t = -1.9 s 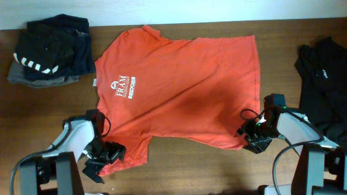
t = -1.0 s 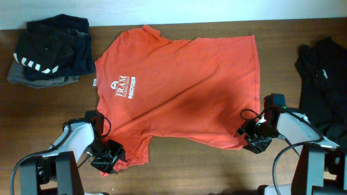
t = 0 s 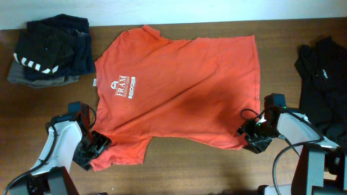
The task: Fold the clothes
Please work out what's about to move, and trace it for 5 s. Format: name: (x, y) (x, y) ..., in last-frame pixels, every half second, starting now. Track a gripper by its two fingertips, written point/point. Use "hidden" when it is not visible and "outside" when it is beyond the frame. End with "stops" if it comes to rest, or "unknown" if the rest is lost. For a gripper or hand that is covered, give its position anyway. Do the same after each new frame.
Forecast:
orange T-shirt: (175, 92) (175, 92) (175, 92) (175, 92) (175, 90) (176, 83) (177, 78) stops
robot's left gripper: (92, 168)/(106, 151) (90, 165)/(105, 148) (94, 165)/(107, 151) (102, 161)/(102, 161) (97, 149)/(97, 149) (90, 121)/(90, 121) (95, 101)/(95, 101) (99, 88)/(99, 88) (91, 88)/(104, 75) (89, 82)/(105, 71) (128, 92)/(128, 92)
robot's right gripper: (235, 136)/(245, 147) (235, 136)/(245, 147) (235, 136)/(245, 147) (240, 141)/(240, 141) (244, 134)/(244, 134) (250, 118)/(250, 118) (251, 104)/(252, 106) (250, 97)/(251, 98) (242, 85)/(259, 100) (249, 67)/(270, 78) (253, 98)/(254, 99)

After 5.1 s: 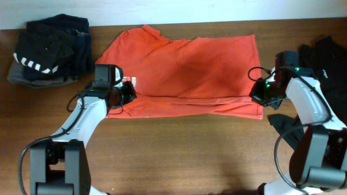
robot's left gripper: (132, 94)/(132, 94) (135, 94)/(135, 94) (135, 94)/(135, 94) (133, 91)/(133, 91) (133, 92)/(133, 92) (132, 92)/(132, 92) (132, 92)/(132, 92) (132, 92)/(132, 92) (130, 91)/(130, 91) (127, 98)/(127, 98) (129, 107)/(129, 107)
robot's right gripper: (252, 100)/(252, 100) (247, 108)/(247, 108) (248, 96)/(248, 96) (249, 78)/(249, 78) (232, 89)/(232, 89) (210, 108)/(210, 108) (208, 107)/(209, 107) (210, 95)/(211, 95) (214, 94)/(217, 94) (222, 94)/(241, 94) (248, 100)/(251, 101)

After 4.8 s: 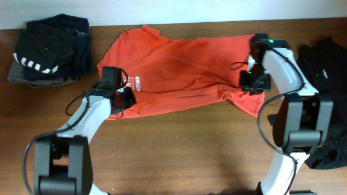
robot's left gripper: (128, 102)/(128, 102) (123, 106)/(123, 106) (119, 104)/(119, 104) (97, 102)/(97, 102) (87, 85)/(87, 85) (96, 78)/(112, 72) (73, 87)/(94, 72) (63, 96)/(80, 76) (64, 99)/(81, 79) stops
robot's right gripper: (246, 94)/(250, 95) (245, 106)/(249, 107) (252, 107)/(255, 108) (257, 108)/(261, 109) (261, 110)/(268, 112) (250, 84)/(269, 92) (198, 86)/(216, 80) (144, 96)/(159, 76) (133, 119)/(140, 98) (133, 120)/(139, 104) (135, 119)/(139, 108)

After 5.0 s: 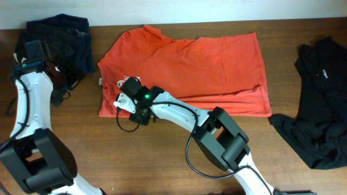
robot's right gripper: (135, 119)/(139, 108) (137, 116)/(139, 109) (135, 107)/(136, 106) (136, 109)/(137, 105) stops

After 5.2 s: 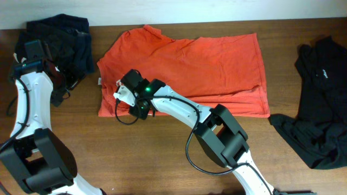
orange T-shirt: (181, 76) (181, 76) (181, 76) (181, 75) (182, 75) (182, 75) (182, 75) (177, 77) (172, 80) stops
robot's left gripper: (64, 99)/(81, 79) (64, 99)/(81, 79) (63, 99)/(81, 79) (63, 99)/(81, 79) (63, 100)/(81, 80) (100, 86)/(122, 75) (134, 85)/(145, 80) (122, 100)/(133, 95) (107, 103)/(119, 97) (105, 103)/(117, 98) (95, 107)/(110, 103)
robot's right gripper: (135, 110)/(136, 107) (136, 107)/(137, 105) (134, 103)/(134, 103) (139, 71)/(139, 71) (141, 68)/(153, 56) (169, 51)/(189, 45) (224, 53)/(235, 57) (241, 78)/(245, 79) (242, 99)/(246, 100) (238, 109)/(242, 110) (244, 107)/(249, 109)

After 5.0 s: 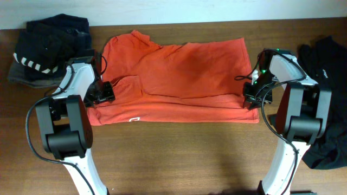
robot's left gripper: (95, 107)/(110, 103) (80, 80)/(105, 73) (114, 25)/(134, 14) (136, 35)/(152, 24) (140, 43)/(155, 30) (139, 41)/(152, 28) (141, 44)/(153, 31) stops
robot's right gripper: (244, 107)/(249, 109) (244, 94)/(264, 100) (244, 38)/(265, 45) (239, 18)/(260, 23) (234, 27)/(254, 33) (232, 27)/(252, 33) (232, 27)/(252, 33) (231, 29)/(249, 35) (232, 32)/(250, 39) (234, 36)/(249, 41) (231, 39)/(246, 43)

